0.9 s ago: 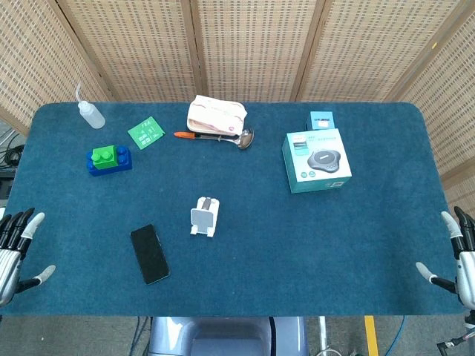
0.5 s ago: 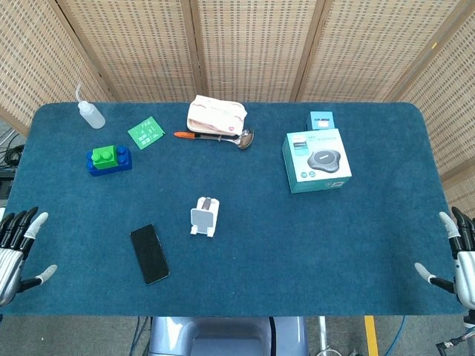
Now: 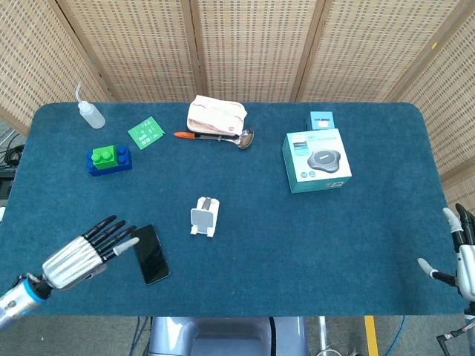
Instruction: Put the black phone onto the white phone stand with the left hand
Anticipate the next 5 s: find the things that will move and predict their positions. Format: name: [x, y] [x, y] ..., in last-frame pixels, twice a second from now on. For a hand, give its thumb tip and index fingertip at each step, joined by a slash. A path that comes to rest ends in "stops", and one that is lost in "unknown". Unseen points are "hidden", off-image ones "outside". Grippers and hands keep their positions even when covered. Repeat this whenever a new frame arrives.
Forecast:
black phone: [150, 254] [150, 254] [150, 254] [150, 254] [151, 253] [157, 247] [178, 232] [193, 222] [200, 219] [200, 217] [203, 213]
left robot hand: [104, 267]/[138, 240] [126, 256]/[163, 241] [133, 258]/[171, 244] [137, 259]/[174, 245] [138, 258]/[171, 245] [143, 250]/[172, 241] [162, 230]/[196, 235] [178, 216]/[212, 231] [186, 210]/[220, 229] [187, 208]/[223, 225] [192, 209]/[241, 236]
right robot hand: [419, 260]/[445, 209] [426, 255]/[455, 206] [428, 256]/[457, 207] [428, 256]/[457, 207] [429, 256]/[458, 208] [430, 257]/[461, 208] [434, 258]/[466, 209] [437, 259]/[471, 210] stops

